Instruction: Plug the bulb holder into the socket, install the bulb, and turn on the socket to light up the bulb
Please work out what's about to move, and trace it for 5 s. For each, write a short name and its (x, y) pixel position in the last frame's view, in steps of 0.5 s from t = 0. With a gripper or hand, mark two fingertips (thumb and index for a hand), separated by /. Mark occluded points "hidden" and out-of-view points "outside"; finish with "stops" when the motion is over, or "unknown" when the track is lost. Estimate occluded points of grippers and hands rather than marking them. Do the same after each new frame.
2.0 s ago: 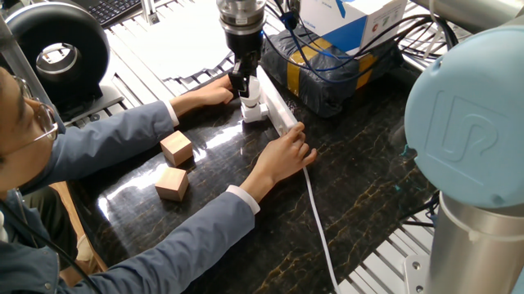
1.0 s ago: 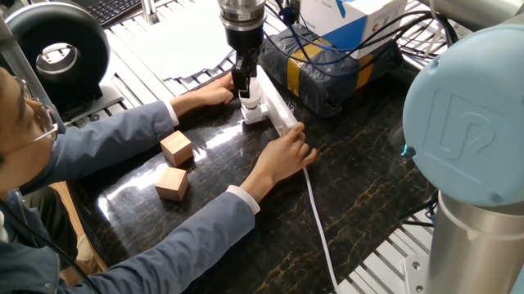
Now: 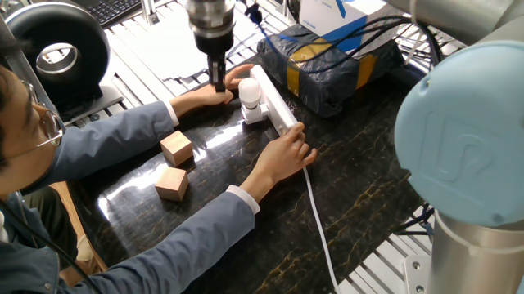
gripper: (221, 92)/(221, 91) (223, 111)/(223, 111) (231, 121)/(231, 121) (238, 121)/(238, 120) (241, 118)/(241, 117) (244, 117)/(244, 117) (247, 116)/(247, 116) (250, 114)/(250, 113) (250, 114)/(250, 113) (249, 114)/(248, 114) (246, 115)/(246, 115)

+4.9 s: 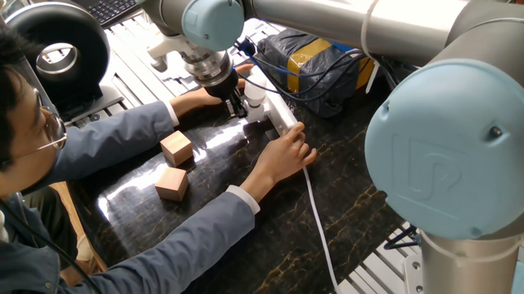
hand on the right: (283, 137)/(301, 124) (283, 137)/(301, 124) (283, 137)/(301, 124) (283, 137)/(301, 124) (287, 140)/(301, 123) (288, 140)/(300, 123) (291, 143)/(301, 123) (292, 145)/(302, 123) stops
gripper: (247, 115)/(247, 114) (243, 118)/(243, 117) (240, 120)/(240, 120) (243, 123)/(243, 122) (246, 129)/(246, 129) (246, 139)/(246, 136) (254, 143)/(254, 140) (264, 135)/(264, 134) (264, 136)/(264, 135) (269, 138)/(269, 137) (259, 146)/(259, 146)

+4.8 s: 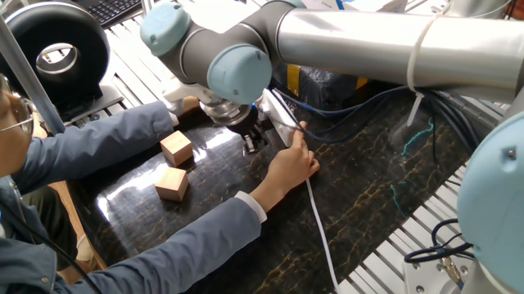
hand on the right: (293, 146)/(304, 123) (295, 153)/(305, 138) (297, 159)/(305, 154) stops
gripper: (265, 143)/(265, 143) (257, 147)/(257, 146) (256, 152)/(256, 152) (261, 151)/(261, 151) (266, 145)/(266, 145) (270, 137)/(269, 137) (275, 133)/(274, 133) stops

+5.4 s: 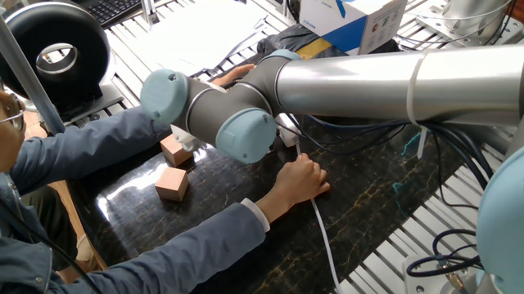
hand on the left: (228, 99)/(254, 66) (228, 99)/(254, 66) (228, 99)/(255, 66) (228, 99)/(255, 66) (228, 99)/(256, 66) (229, 99)/(256, 67) (229, 100)/(255, 69) (228, 101)/(253, 71) (222, 103)/(235, 77) (208, 98)/(208, 84) outside
hand on the right: (297, 159)/(305, 154) (297, 159)/(305, 154) (297, 159)/(305, 154) (297, 159)/(305, 154) (298, 159)/(306, 155) (298, 160)/(307, 155) (299, 160)/(308, 155) (299, 160)/(308, 155) (300, 160)/(309, 155) (299, 161)/(313, 156) (209, 229)/(227, 226)
gripper: (279, 133)/(279, 132) (281, 131)/(281, 130) (286, 127)/(286, 127) (289, 127)/(289, 127) (292, 128)/(292, 128) (297, 127)/(297, 126) (292, 133)/(292, 133) (278, 144)/(278, 144) (263, 145)/(263, 145) (252, 133)/(252, 132) (250, 114)/(250, 113)

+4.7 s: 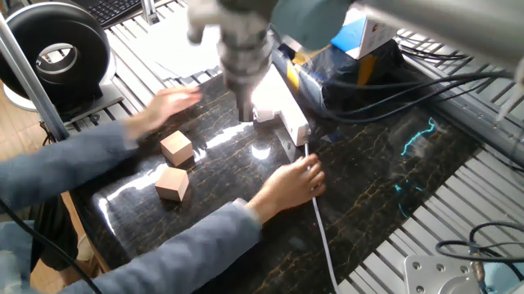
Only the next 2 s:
hand on the right: (298, 161)/(315, 157) (149, 274)/(168, 273) (142, 278)/(167, 274) stops
gripper: (248, 124)/(248, 123) (253, 108)/(254, 107) (260, 102)/(260, 102) (277, 100)/(278, 100) (260, 84)/(260, 83)

